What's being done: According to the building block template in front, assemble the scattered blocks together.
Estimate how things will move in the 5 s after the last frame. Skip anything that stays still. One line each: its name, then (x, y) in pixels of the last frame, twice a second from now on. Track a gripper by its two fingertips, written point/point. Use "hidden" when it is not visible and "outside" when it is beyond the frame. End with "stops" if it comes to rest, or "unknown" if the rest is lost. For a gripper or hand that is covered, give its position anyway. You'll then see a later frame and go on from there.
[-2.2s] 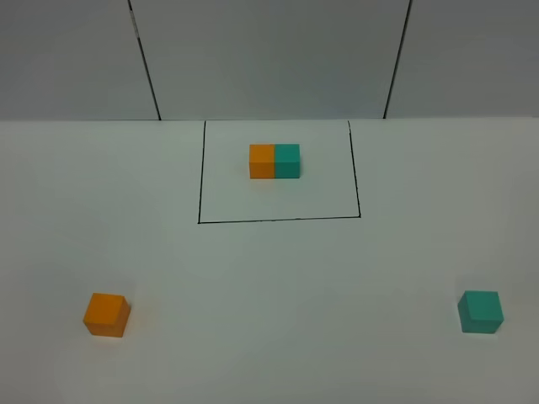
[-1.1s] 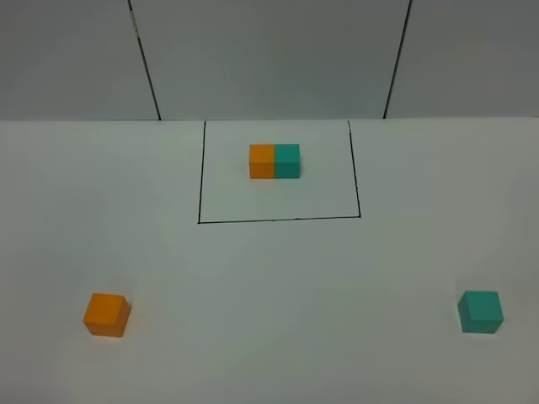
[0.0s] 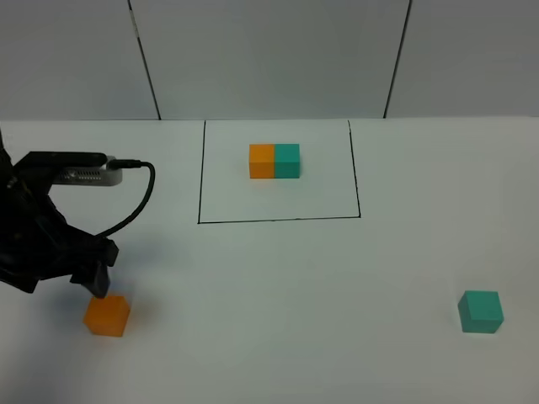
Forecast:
orange cube: (107, 315) (107, 315) (107, 315) (107, 315) (107, 315) (96, 309) (108, 283) (175, 257) (226, 261) (237, 267) (237, 265)
left gripper: (29, 292)/(100, 297) (48, 303)/(121, 307) (65, 312)/(135, 318) (75, 318)/(141, 326) (77, 327)/(141, 335) (71, 321)/(120, 331) (94, 288)/(116, 309) (167, 258)/(167, 292) (215, 259)/(209, 294) (227, 260)/(220, 299) (229, 250)/(221, 299)

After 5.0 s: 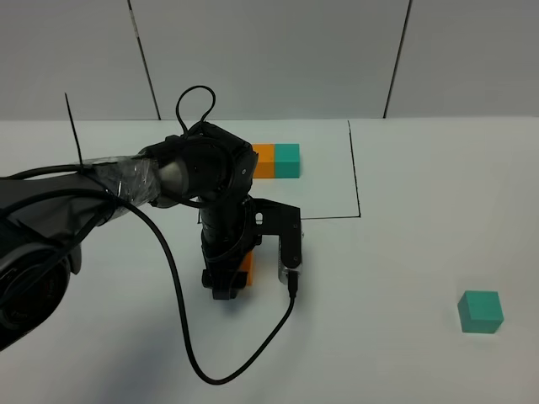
left gripper: (229, 250)/(221, 299) (226, 220)/(232, 263) (100, 193)/(120, 212) (29, 178)/(57, 183) outside outside outside outside outside outside outside

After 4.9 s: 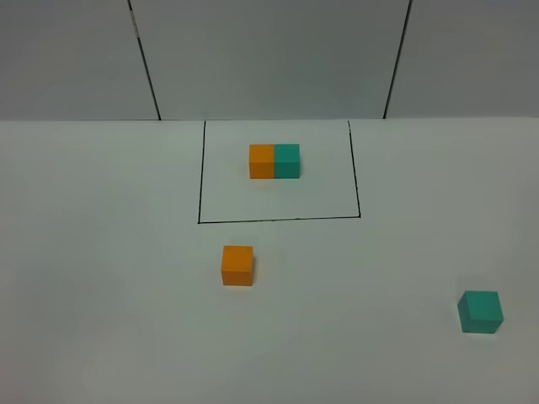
teal cube: (481, 311) (481, 311) (481, 311) (481, 311) (481, 311) (481, 311) (481, 311) (478, 305) (431, 265) (336, 252) (318, 257)
right gripper: outside outside outside (529, 372)/(537, 370) (494, 343)/(533, 340) (455, 312)/(525, 308) (453, 321)/(520, 318) (460, 323)/(501, 320) (412, 284)/(444, 277) (341, 284)/(346, 251) (322, 290)/(327, 256)

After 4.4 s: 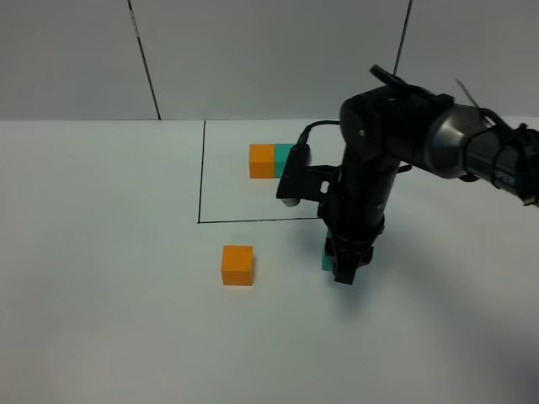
teal cube: (339, 252) (320, 256) (302, 261) (284, 266) (276, 266) (270, 267) stops
right gripper: (344, 283)/(348, 250) (324, 289)/(329, 256) (304, 296)/(310, 261) (285, 303)/(291, 267) (278, 304)/(285, 268) (272, 306)/(280, 269) (270, 306)/(278, 269) (275, 308)/(279, 271) (275, 308)/(279, 271) (266, 298)/(275, 251) (288, 262)/(313, 217)

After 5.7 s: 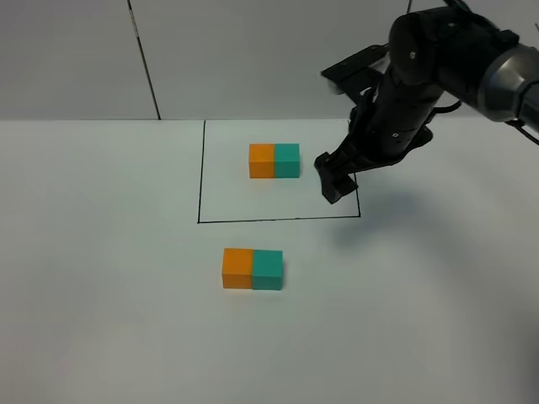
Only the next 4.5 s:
right gripper: (332, 201)/(383, 162) (400, 168)/(470, 147) (469, 159)/(524, 146) outside outside outside outside outside outside outside

